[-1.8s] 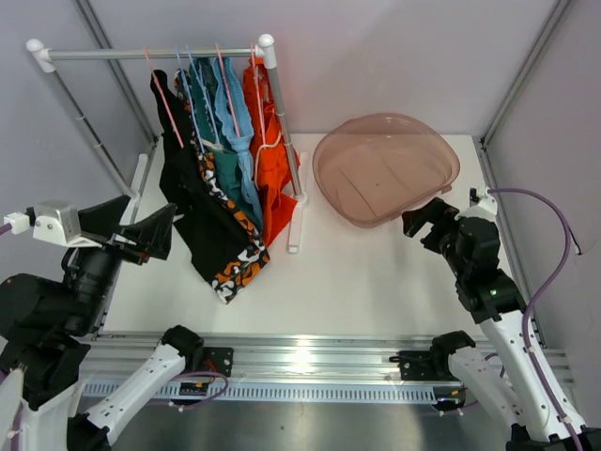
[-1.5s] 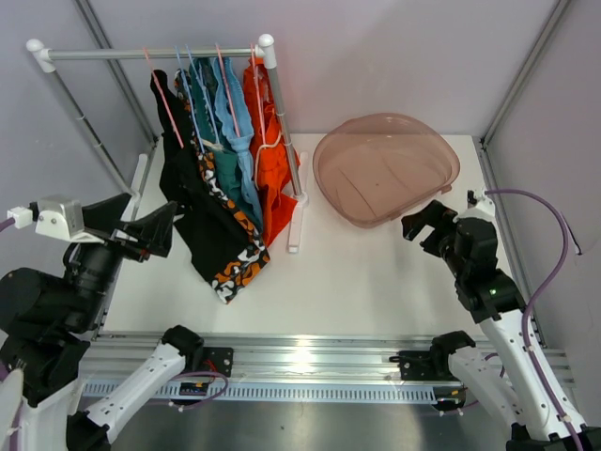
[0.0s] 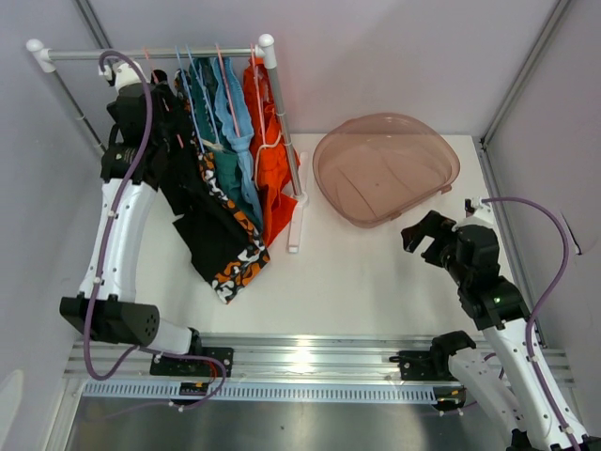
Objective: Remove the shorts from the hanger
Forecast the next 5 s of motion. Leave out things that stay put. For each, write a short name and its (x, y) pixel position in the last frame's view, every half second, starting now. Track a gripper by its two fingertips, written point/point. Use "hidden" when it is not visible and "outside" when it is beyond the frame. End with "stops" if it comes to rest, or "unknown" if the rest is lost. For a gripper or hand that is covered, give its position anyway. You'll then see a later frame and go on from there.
black shorts: (199, 197) (199, 197) (198, 197) (172, 200) (163, 209) (167, 214) (172, 217) (181, 223) (190, 232) (212, 248) (336, 215)
pink wire hanger: (165, 105) (165, 105) (161, 105) (127, 109) (116, 116) (119, 122) (121, 132) (128, 147) (138, 176) (133, 201) (130, 213)
robot's left gripper: (145, 126)/(174, 113) (163, 118)/(181, 111) (167, 113)/(167, 113) (130, 106)/(130, 106) (127, 119)/(127, 119) (133, 130)/(133, 130) (127, 132)/(127, 132) (127, 135)/(127, 135) (149, 166)/(149, 166) (124, 183)/(124, 183) (133, 206)/(133, 206)
robot's right gripper: (404, 231)/(434, 242) (403, 230)/(433, 241) (403, 231)/(432, 242) (380, 206)/(408, 207) (220, 248)/(253, 222) (162, 259)/(199, 232) (175, 245)/(175, 245) (209, 304)/(209, 304) (177, 234)/(177, 234) (211, 232)/(211, 232) (349, 73)/(349, 73)

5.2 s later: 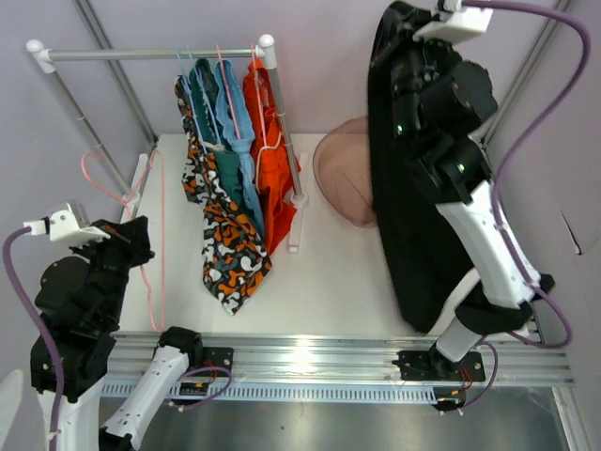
black shorts: (423, 179) (371, 81) (364, 138) (379, 143) (396, 149) (382, 171) stops
pink wire hanger: (141, 225) (156, 235) (156, 234) (155, 232) (155, 230) (138, 207) (128, 119) (139, 102) (133, 98) (145, 110) (147, 114)
robot's left gripper: (144, 215)/(144, 215) (159, 225)/(159, 225) (159, 224)/(159, 224) (163, 222)/(163, 222) (159, 219)/(159, 219) (142, 195)/(142, 195) (129, 102)/(129, 102) (145, 95)/(145, 95) (138, 89)/(138, 89) (152, 114)/(153, 113) (123, 131)/(155, 118)
robot's right gripper: (392, 9)/(392, 9) outside (413, 47)/(413, 47) (475, 50)/(475, 50) (406, 75)/(406, 75) (374, 118)/(405, 126) (361, 219)/(393, 225) (361, 258)/(390, 261) (351, 268)/(378, 267) stops

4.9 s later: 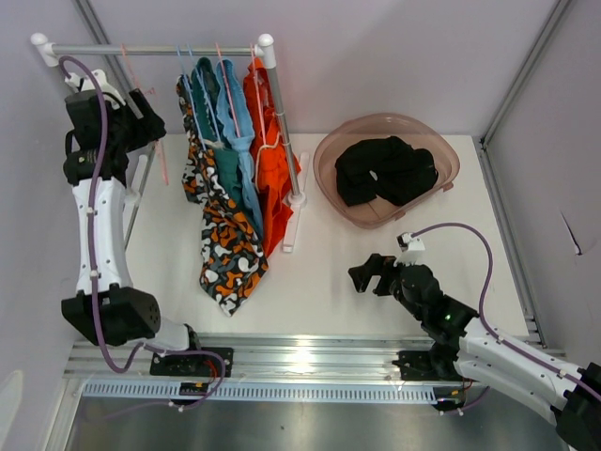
orange camouflage shorts: (219, 210) (219, 210) (219, 210) (219, 210) (219, 210) (217, 209) (208, 199) (187, 180) (178, 179) (172, 188) (178, 188)
pink wire hanger: (148, 115) (144, 113) (144, 114) (147, 115) (150, 115) (153, 115) (150, 115) (139, 115) (130, 115) (105, 113) (104, 111)
blue wire hanger: (193, 105) (193, 105) (193, 105) (193, 105) (192, 105) (185, 102) (173, 92) (146, 87) (124, 102) (102, 105) (120, 111)
bright orange shorts: (270, 158) (270, 158) (270, 158) (270, 158) (270, 158) (270, 160) (269, 166) (267, 173) stops
robot's left gripper: (132, 133)/(161, 121) (107, 113)/(137, 103) (161, 122)/(182, 116) (169, 125)/(190, 119) (185, 125)/(204, 121) (187, 121)/(199, 118) (182, 110)/(182, 110) (158, 108)/(158, 108) (135, 113)/(135, 113) (116, 115)/(116, 115) (141, 123)/(141, 123)
robot's right gripper: (350, 270)/(377, 268) (349, 269)/(375, 268) (349, 268)/(376, 267) (349, 271)/(376, 269) (350, 271)/(376, 270) (350, 270)/(377, 269) (348, 272)/(375, 270) (242, 230)/(274, 208) (166, 277)/(197, 244) (182, 290)/(212, 258) (171, 236)/(207, 208)

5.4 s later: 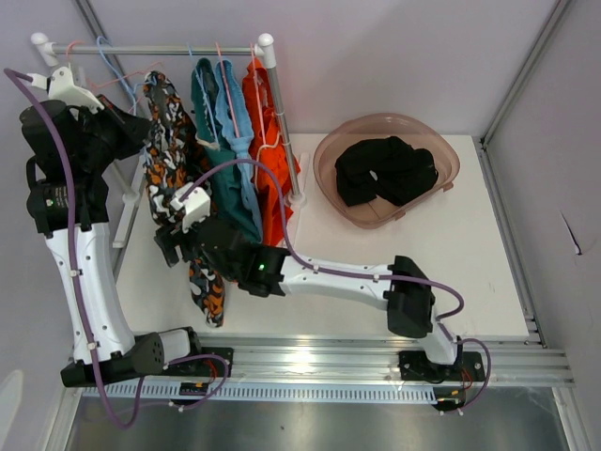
black shorts: (385, 171) (385, 171) (385, 171) (385, 171) (385, 171) (385, 171) (385, 171) (385, 171) (386, 174) (385, 184) (384, 190)
orange camouflage shorts: (182, 188) (186, 201) (191, 221) (200, 222) (238, 252) (343, 193) (381, 115) (367, 144) (357, 180) (348, 196) (349, 200)
teal shorts: (224, 166) (223, 168) (222, 170) (225, 171) (226, 178) (228, 185) stops
blue wire hanger: (134, 115) (138, 134) (145, 163) (150, 181) (144, 171) (147, 174) (153, 179) (149, 155) (146, 121) (149, 110) (155, 106)
light blue shorts: (239, 143) (239, 144) (239, 147) (240, 149) (242, 155) (244, 160) stops
translucent pink basket: (386, 170) (386, 170) (386, 170) (386, 170) (386, 170) (386, 170) (386, 170) (386, 170) (385, 172) (383, 181) (381, 188)
robot's left gripper: (149, 121)/(149, 121) (149, 129)/(149, 129) (148, 128)/(148, 128) (151, 163)/(151, 163) (142, 154)/(142, 154) (146, 162)/(146, 162) (154, 165)/(154, 165) (152, 153)/(152, 153) (147, 114)/(147, 114) (147, 90)/(147, 90) (130, 106)/(157, 98)
robot's right gripper: (157, 237)/(184, 218) (194, 272)/(194, 272) (193, 283)/(193, 283) (194, 177)/(194, 177) (254, 257)/(254, 257) (369, 74)/(369, 74) (417, 0)/(417, 0) (408, 75)/(408, 75) (359, 175)/(385, 183) (328, 226)/(357, 226) (373, 150)/(408, 155)

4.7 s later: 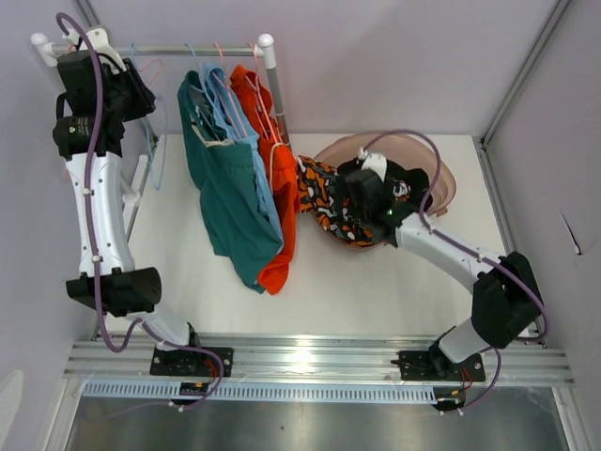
teal shorts: (229, 188) (229, 188) (229, 188) (229, 188) (229, 188) (226, 183) (207, 170) (205, 169) (201, 165) (222, 229) (225, 247)
blue wire hanger: (152, 117) (158, 94) (150, 117) (158, 117) (160, 117) (151, 117) (150, 117) (150, 117) (150, 117) (157, 115) (155, 115)
blue wire hanger: (210, 101) (210, 101) (210, 101) (210, 101) (210, 101) (207, 97) (180, 78) (177, 81) (167, 95) (172, 226) (170, 267)
light blue shorts: (244, 162) (244, 162) (244, 162) (244, 162) (244, 162) (240, 160) (241, 176) (241, 177) (243, 178) (239, 179) (239, 175)
robot's left gripper: (140, 99)/(153, 95) (126, 116)/(153, 107) (158, 123)/(177, 118) (202, 124)/(217, 120) (215, 115)/(222, 114) (212, 111)/(212, 111) (183, 92)/(183, 92) (181, 98)/(181, 98) (170, 108)/(170, 108) (161, 97)/(161, 97) (158, 155)/(162, 154)
robot's right gripper: (342, 201)/(374, 202) (397, 157)/(432, 163) (375, 181)/(412, 187) (375, 201)/(411, 205) (376, 205)/(411, 210) (373, 206)/(408, 211) (265, 211)/(299, 190) (173, 245)/(207, 220) (195, 244)/(195, 244) (220, 302)/(220, 302) (230, 243)/(230, 243)

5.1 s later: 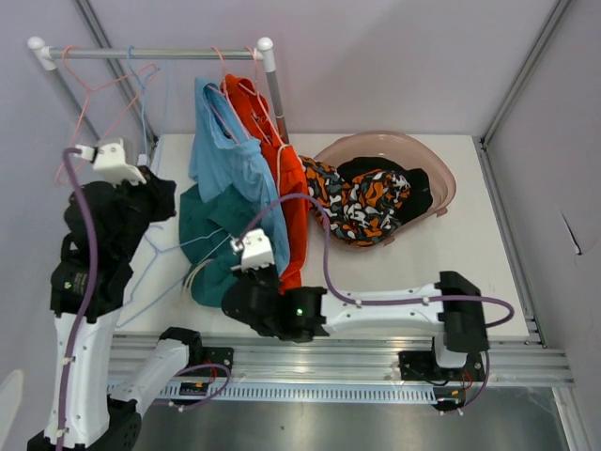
teal shorts: (224, 246) (295, 278) (374, 260) (440, 208) (365, 149) (406, 181) (398, 186) (394, 184) stops
blue wire hanger: (169, 268) (189, 304) (195, 315) (195, 315) (195, 315) (195, 315) (195, 315) (195, 312) (194, 309) (201, 300) (208, 285)
light blue shorts: (239, 174) (252, 186) (255, 190) (261, 201) stops
bright orange shorts: (278, 185) (282, 167) stops
robot's left gripper: (168, 181)/(174, 180) (166, 230)/(197, 223) (195, 246)/(222, 242) (192, 242)/(218, 236) (191, 243)/(218, 238) (189, 252)/(219, 243) (185, 275)/(209, 257) (190, 275)/(205, 266) (188, 274)/(199, 269) (194, 264)/(194, 264) (185, 236)/(185, 236)
robot's right gripper: (253, 256)/(253, 256) (345, 229)/(345, 229) (438, 181)/(438, 181) (383, 92)/(383, 92) (480, 0)/(480, 0) (415, 134)/(418, 134) (376, 178)/(402, 180) (393, 175)/(419, 179) (393, 183)/(417, 188) (394, 189)/(417, 196) (392, 187)/(414, 191)

